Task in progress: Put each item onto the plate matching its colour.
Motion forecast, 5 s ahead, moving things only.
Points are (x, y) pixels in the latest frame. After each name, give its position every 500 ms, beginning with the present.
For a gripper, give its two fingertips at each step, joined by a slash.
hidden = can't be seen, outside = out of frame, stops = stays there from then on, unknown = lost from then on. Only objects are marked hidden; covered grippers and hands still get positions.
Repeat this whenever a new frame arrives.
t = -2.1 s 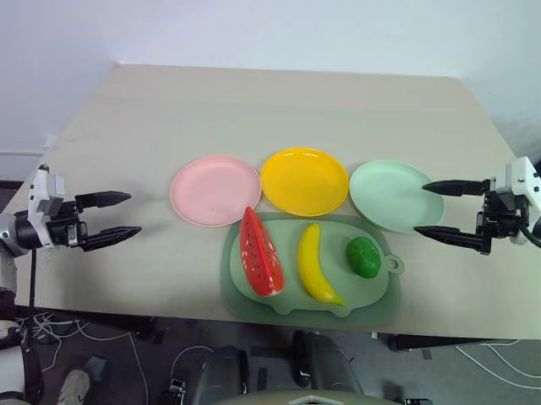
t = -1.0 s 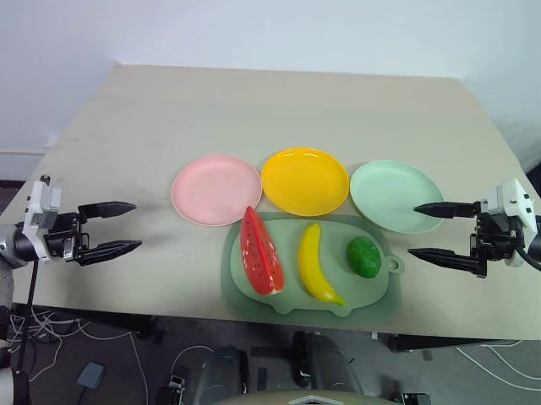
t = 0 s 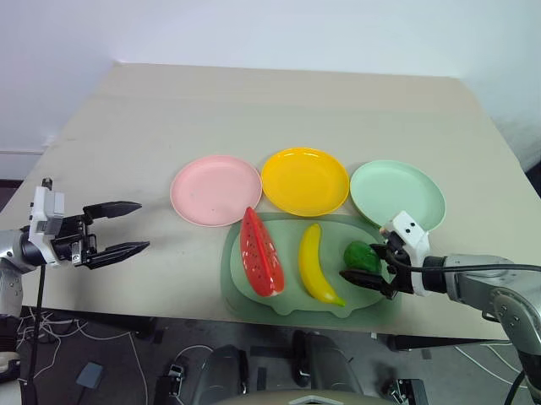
green lime: (362, 259) (363, 235) (393, 186) (394, 192) (397, 196) stops
yellow banana: (314, 267) (314, 267) (314, 267) (314, 267) (314, 267) (314, 269) (318, 272) (329, 268) (327, 235) (321, 185) (319, 179)
left gripper: (142, 205)/(150, 243) (146, 199)/(156, 237) (148, 200)/(157, 236) (150, 194)/(157, 234) (149, 195)/(156, 233) (149, 196)/(156, 234) (150, 198)/(157, 236) (150, 197)/(158, 235) (151, 194)/(159, 232) (153, 195)/(161, 232) (162, 191)/(170, 229)
right gripper: (360, 246)/(339, 273) (358, 224)/(346, 248) (392, 179)/(375, 192) (403, 175)/(376, 192) (354, 193)/(331, 211) (317, 225)/(292, 248) (315, 233)/(294, 262) (324, 246)/(309, 271) (327, 222)/(313, 241) (322, 176)/(302, 187) (332, 162)/(314, 177)

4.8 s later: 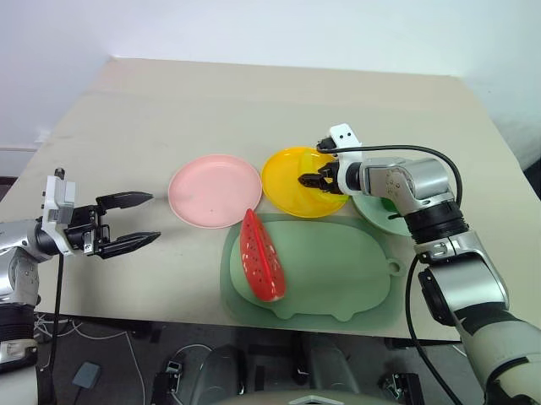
red watermelon slice: (261, 254) (261, 254) (261, 254) (261, 254) (261, 254) (261, 254) (261, 254) (261, 254) (266, 247) (279, 236) (279, 196)
left gripper: (154, 196)/(161, 234) (174, 184)/(183, 222) (218, 168)/(234, 195) (251, 151)/(274, 170) (263, 134)/(274, 168) (269, 201)/(243, 241) (274, 221)/(238, 249) (285, 238)/(247, 258) (290, 253)/(252, 270) (298, 240)/(271, 267) (289, 188)/(283, 231)
right gripper: (317, 170)/(298, 179) (356, 149)/(339, 173) (368, 158)/(357, 189) (361, 161)/(350, 191) (358, 164)/(346, 192) (365, 198)/(362, 236) (376, 217)/(376, 261) (373, 224)/(370, 269) (366, 235)/(366, 283) (365, 231)/(364, 279) (363, 217)/(361, 265)

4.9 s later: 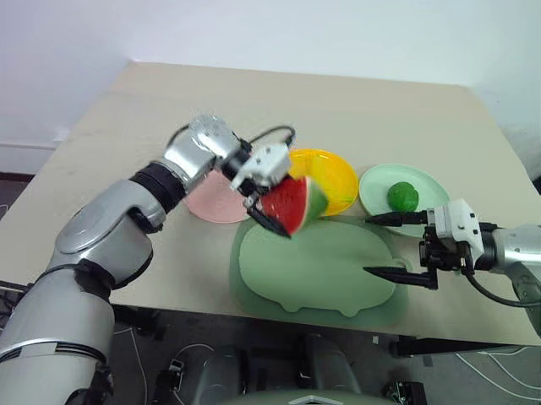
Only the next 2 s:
red watermelon slice: (289, 201) (238, 179) (215, 172) (212, 175) (212, 176)
left gripper: (298, 191)/(291, 237) (253, 179)/(252, 205) (227, 163)/(231, 183) (209, 137)/(219, 162) (180, 137)/(190, 169)
right gripper: (364, 220)/(363, 268) (356, 206)/(355, 252) (352, 198)/(350, 244) (352, 194)/(349, 239) (355, 186)/(348, 229)

